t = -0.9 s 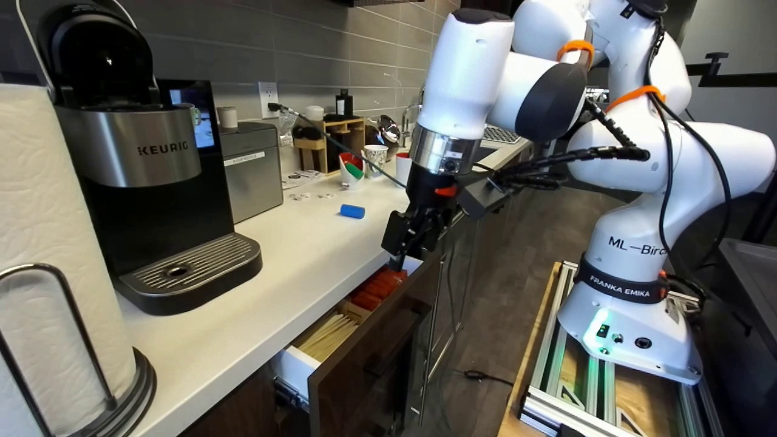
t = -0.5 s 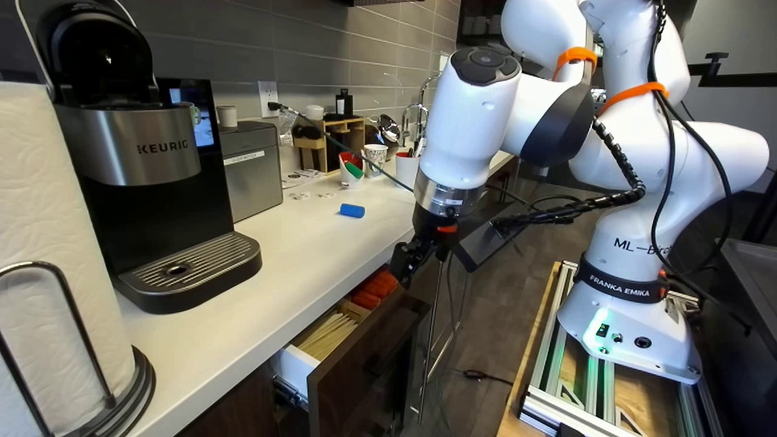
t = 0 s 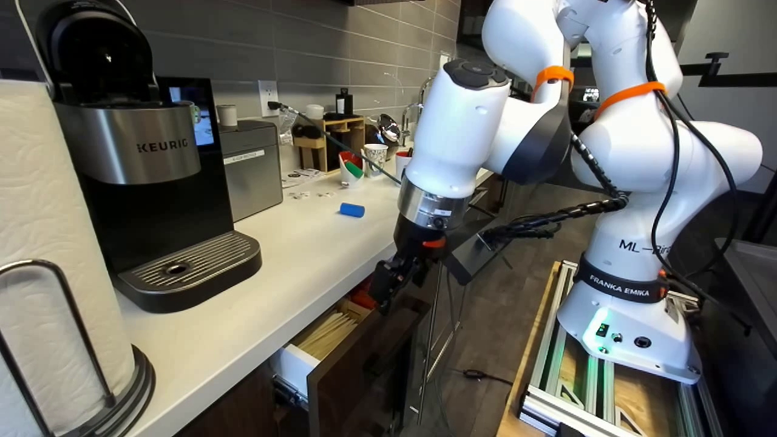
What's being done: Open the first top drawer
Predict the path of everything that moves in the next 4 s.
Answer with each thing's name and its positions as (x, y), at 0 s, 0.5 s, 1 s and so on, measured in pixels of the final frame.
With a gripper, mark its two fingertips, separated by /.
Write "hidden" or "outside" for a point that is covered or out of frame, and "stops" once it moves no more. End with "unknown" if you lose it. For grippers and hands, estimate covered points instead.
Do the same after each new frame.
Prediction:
white drawer with dark brown front: (359, 347) (359, 347) (359, 347) (360, 347) (369, 350) (377, 353) (391, 356) stops
gripper: (414, 285)/(381, 311) (399, 280)/(373, 308) (394, 287)/(368, 313) (388, 291)/(358, 312) (388, 294)/(363, 322) (426, 314)/(403, 348) (457, 328)/(445, 364) (413, 303)/(390, 325) (390, 268)/(372, 281)

